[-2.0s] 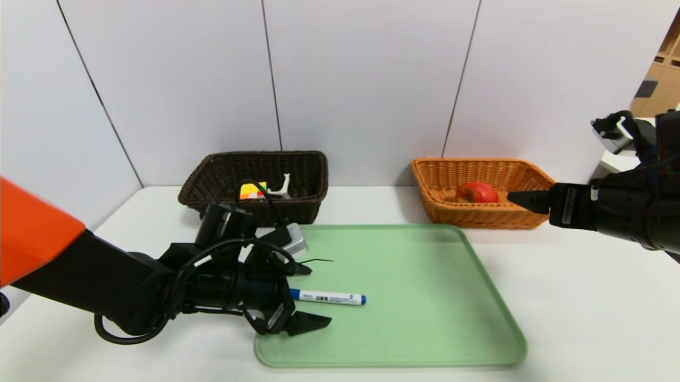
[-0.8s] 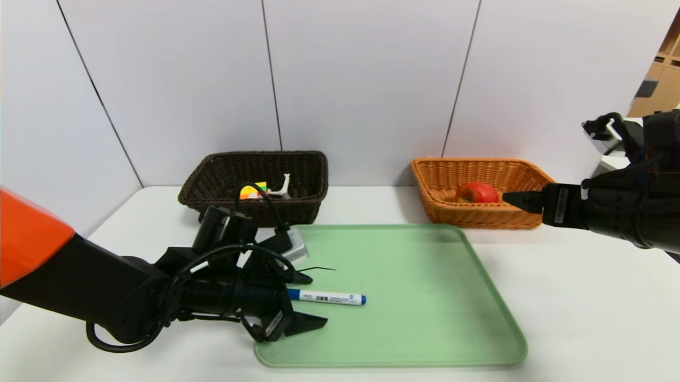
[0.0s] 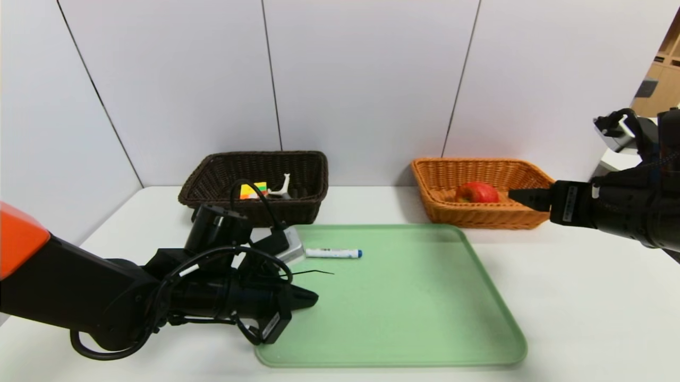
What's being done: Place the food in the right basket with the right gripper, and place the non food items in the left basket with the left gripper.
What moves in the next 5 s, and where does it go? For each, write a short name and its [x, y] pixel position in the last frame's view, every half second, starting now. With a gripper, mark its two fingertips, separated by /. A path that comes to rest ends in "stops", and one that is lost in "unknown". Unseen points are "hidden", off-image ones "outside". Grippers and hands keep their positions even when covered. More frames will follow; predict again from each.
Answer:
white marker with blue cap: [320, 253] [321, 243] [322, 233] [322, 230] [322, 230] [322, 230] [322, 230] [322, 230] [322, 236] [322, 249] [322, 261]
robot's left gripper: [315, 300]/[316, 301] [317, 291]/[317, 292] [316, 271]/[329, 293] [329, 237]/[350, 269] [327, 229]/[351, 258] [326, 224]/[351, 252] [326, 223]/[352, 252] [325, 226]/[351, 254] [323, 229]/[348, 257] [321, 241]/[348, 269] [319, 247]/[347, 275]
robot's right gripper: [515, 196]/[572, 200] [516, 195]/[573, 199] [516, 199]/[574, 203] [517, 198]/[574, 202] [524, 200]/[581, 205] [525, 207]/[582, 213] stops

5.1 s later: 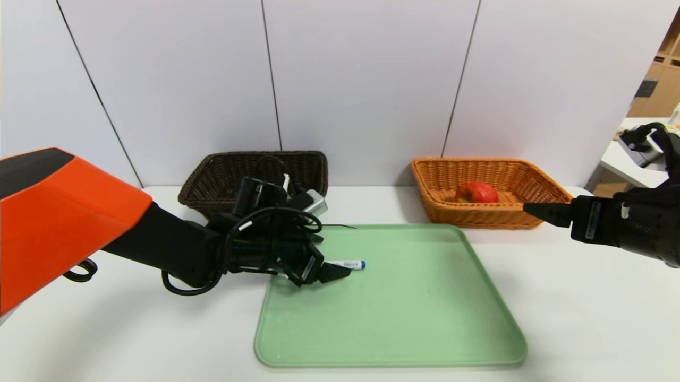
white marker with blue cap: [322, 264] [322, 270] [322, 274] [322, 274] [322, 275] [322, 275] [322, 275] [323, 277] [325, 281] [327, 278] [330, 267]
robot's left gripper: [323, 241]/[350, 270] [324, 262]/[349, 295] [317, 274]/[342, 309] [316, 275]/[340, 312] [314, 275]/[339, 313] [314, 275]/[338, 314] [316, 272]/[340, 311] [317, 276]/[338, 310] [323, 285]/[332, 299] [325, 289]/[329, 294] [330, 274]/[333, 279]

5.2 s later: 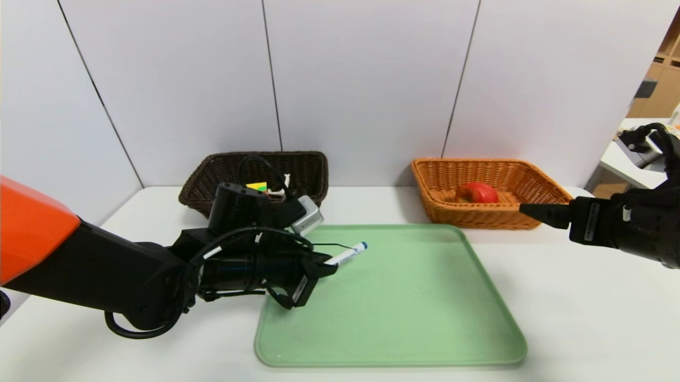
white marker with blue cap: [330, 263] [334, 223] [312, 184] [291, 154] [278, 158] [278, 160] [280, 166] [289, 189] [294, 199] stops
robot's left gripper: [332, 263]/[336, 268] [336, 221]/[340, 225] [311, 156]/[316, 158] [289, 157]/[293, 159] [273, 158]/[277, 160] [279, 160]/[283, 162] [281, 168]/[285, 170] [277, 168]/[288, 174] [266, 152]/[289, 164] [203, 93]/[246, 109] outside/[66, 120]
robot's right gripper: [525, 210]/[582, 215] [527, 201]/[582, 211] [524, 190]/[580, 199] [524, 194]/[582, 196] [529, 200]/[587, 199] [529, 201]/[587, 200] [530, 206]/[589, 205] [530, 208]/[588, 206] [531, 205]/[590, 203] [539, 209]/[597, 199] [594, 253]/[660, 239]

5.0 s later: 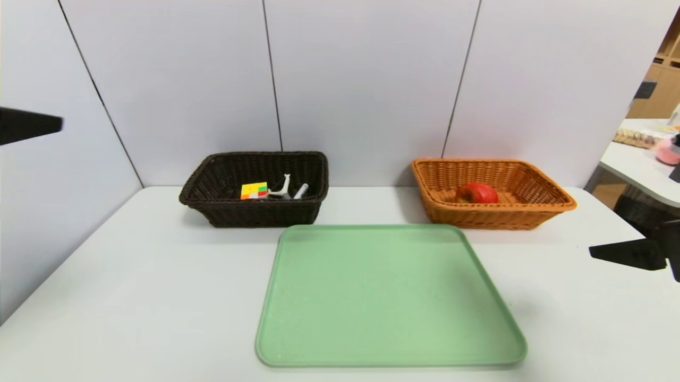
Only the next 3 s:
robot's left gripper: outside/[66, 120] outside outside outside outside outside outside
robot's right gripper: [594, 253]/[660, 239] outside outside outside outside outside outside

